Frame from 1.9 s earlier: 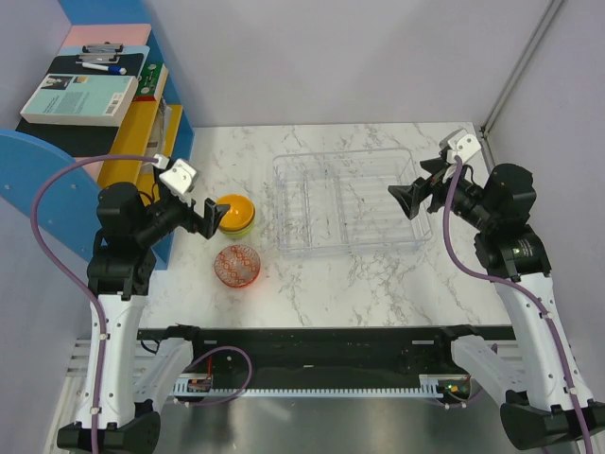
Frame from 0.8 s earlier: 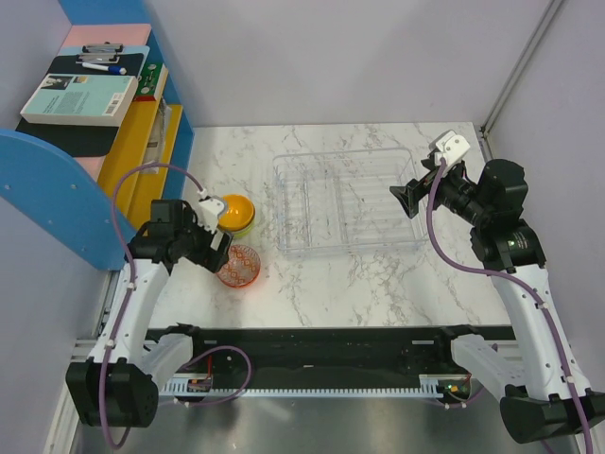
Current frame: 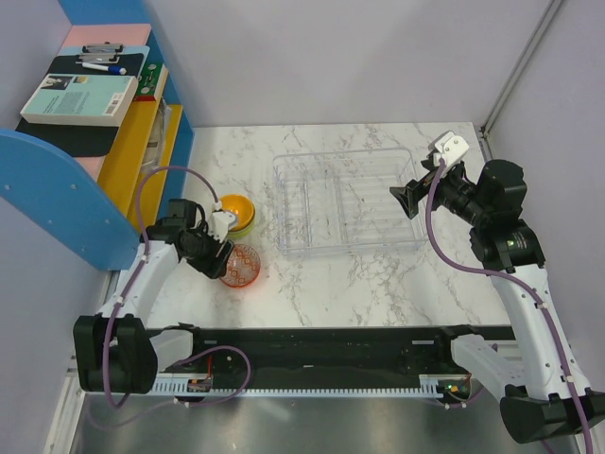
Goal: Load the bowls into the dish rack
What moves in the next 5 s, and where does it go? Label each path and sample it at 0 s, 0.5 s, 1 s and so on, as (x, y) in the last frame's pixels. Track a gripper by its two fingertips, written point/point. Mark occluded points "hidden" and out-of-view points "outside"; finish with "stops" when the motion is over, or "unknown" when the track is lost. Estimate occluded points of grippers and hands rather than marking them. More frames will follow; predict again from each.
patterned bowl: (237, 265) (238, 266) (238, 268) (237, 251) (245, 232) (285, 208) (319, 203) (326, 201) (328, 199) stops
robot's left gripper: (209, 261)/(225, 273) (221, 257)/(230, 264) (226, 255)/(226, 255) (223, 235)/(223, 235) (230, 217)/(230, 217) (275, 188)/(275, 188) (314, 184)/(314, 184) (323, 179)/(323, 179) (325, 177)/(325, 177) (326, 176)/(326, 176) (304, 163)/(315, 188)
robot's right gripper: (392, 187)/(421, 162) (392, 188)/(421, 162) (391, 188)/(420, 162) (391, 189)/(419, 163) (378, 189)/(402, 166) (353, 181)/(359, 173) (343, 192)/(347, 186) (337, 202)/(342, 196) (337, 202)/(339, 197) (338, 202)/(339, 199) (337, 205)/(343, 203)

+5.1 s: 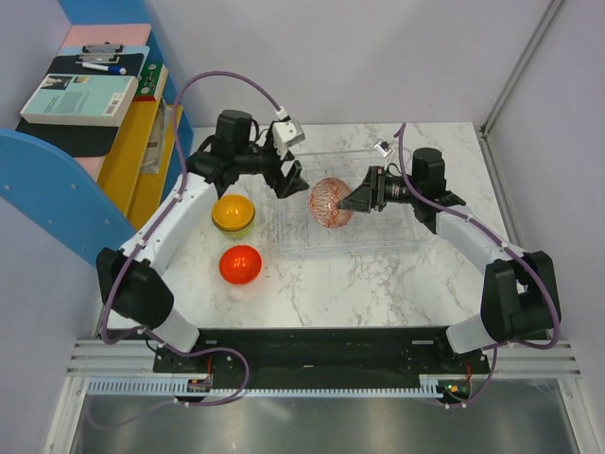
patterned bowl: (332, 202) (352, 179) (361, 167) (343, 173) (326, 180) (320, 185) stops
robot's left gripper: (295, 159)/(308, 185) (237, 171)/(260, 193) (207, 193)/(233, 209) (186, 197)/(215, 209) (188, 197)/(216, 209) (188, 197)/(216, 209) (188, 197)/(216, 209) (188, 197)/(215, 209) (196, 209)/(220, 224) (205, 240)/(225, 257) (212, 245)/(231, 262)
robot's right gripper: (338, 205)/(345, 202) (347, 177)/(363, 172) (351, 173)/(369, 158) (339, 182)/(352, 161) (330, 188)/(337, 166) (324, 195)/(327, 172) (323, 196)/(324, 173) (323, 199)/(325, 169) (320, 180)/(332, 148) (332, 193)/(350, 159) (335, 202)/(352, 167)

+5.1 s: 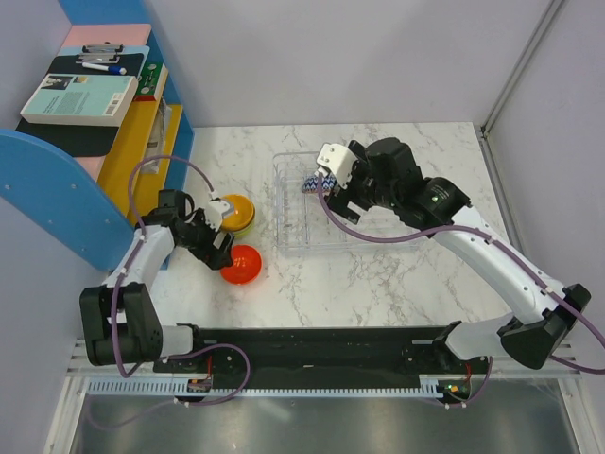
red-orange bowl: (240, 265) (240, 265) (239, 269) (255, 242) (272, 211) (286, 209) (291, 209) (292, 209) (302, 207) (326, 200) (337, 203)
robot's left gripper: (213, 246)/(232, 263) (224, 254)/(234, 263) (231, 260)/(231, 260) (241, 216)/(241, 216) (264, 190)/(264, 190) (281, 190)/(281, 190) (286, 188)/(286, 188) (286, 187)/(286, 187) (269, 173)/(288, 202) (202, 188)/(228, 206) (209, 207)/(233, 224)
robot's right gripper: (335, 203)/(352, 168) (336, 208)/(352, 173) (335, 209)/(351, 174) (318, 206)/(334, 179) (307, 205)/(311, 199) (306, 201)/(307, 196) (303, 206)/(304, 201) (301, 207)/(302, 204) (307, 209)/(311, 205) (337, 207)/(350, 192) (343, 211)/(355, 190)

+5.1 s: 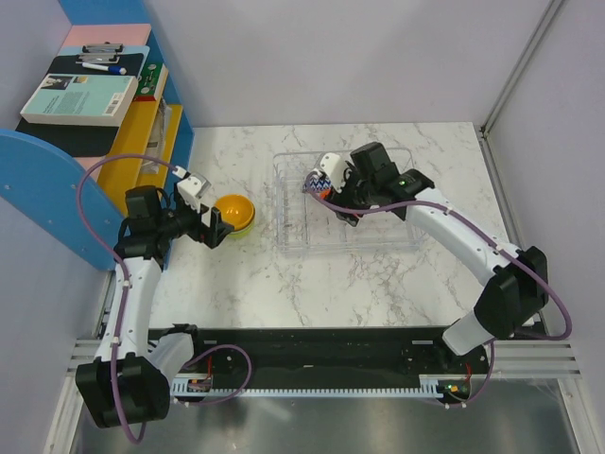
red-orange bowl: (339, 203) (332, 210) (327, 212) hidden (328, 214) (323, 216) (320, 214) stops
robot's right gripper: (340, 215)/(351, 193) (334, 224)/(343, 201) (336, 216)/(345, 192) (336, 214)/(344, 190) (330, 223)/(337, 200) (322, 226)/(326, 203) (321, 226)/(321, 203) (317, 229)/(317, 199) (315, 220)/(317, 188) (321, 220)/(325, 188) (317, 224)/(320, 193)

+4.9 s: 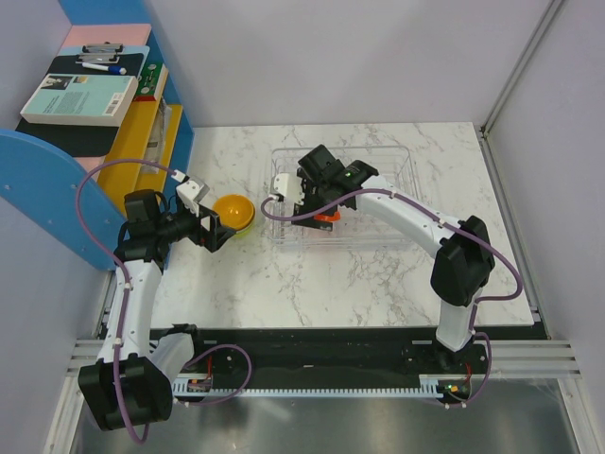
robot's left gripper: (213, 212)/(235, 230) (213, 212)/(235, 230) (213, 212)/(235, 230) (213, 212)/(235, 230) (213, 212)/(235, 230) (213, 212)/(235, 230) (212, 217)/(234, 231) (207, 208)/(230, 220) (214, 208)/(232, 216) (221, 206)/(221, 206) (219, 194)/(219, 194)
robot's right gripper: (317, 224)/(320, 192) (317, 228)/(319, 199) (317, 223)/(319, 200) (316, 222)/(318, 200) (312, 221)/(315, 199) (318, 222)/(324, 193) (321, 213)/(328, 182) (328, 206)/(338, 170) (333, 219)/(342, 184) (332, 220)/(341, 185) (328, 206)/(343, 173)

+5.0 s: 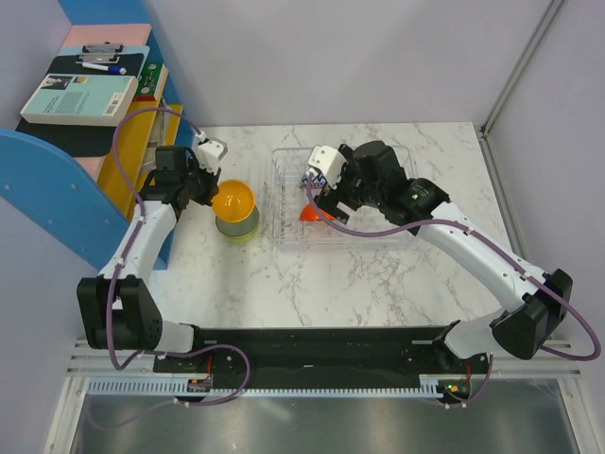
yellow bowl: (233, 201) (251, 202) (272, 212) (278, 213) (280, 213) (281, 214) (280, 214) (280, 221) (315, 186) (372, 171) (378, 181)
robot's left gripper: (218, 189)/(218, 189) (246, 194)/(246, 194) (260, 193)/(260, 193) (266, 193)/(266, 193) (268, 193)/(268, 193) (270, 196)/(270, 196) (270, 195)/(270, 195) (261, 179)/(279, 207) (221, 173)/(246, 194) (216, 207)/(239, 222) (213, 208)/(238, 224)
robot's right gripper: (326, 204)/(342, 171) (315, 199)/(328, 178) (305, 208)/(308, 200) (301, 209)/(303, 203) (295, 215)/(298, 210) (294, 213)/(295, 209) (292, 214)/(293, 212) (291, 218)/(293, 216) (316, 190)/(327, 183) (363, 177)/(383, 162) (376, 189)/(394, 174)

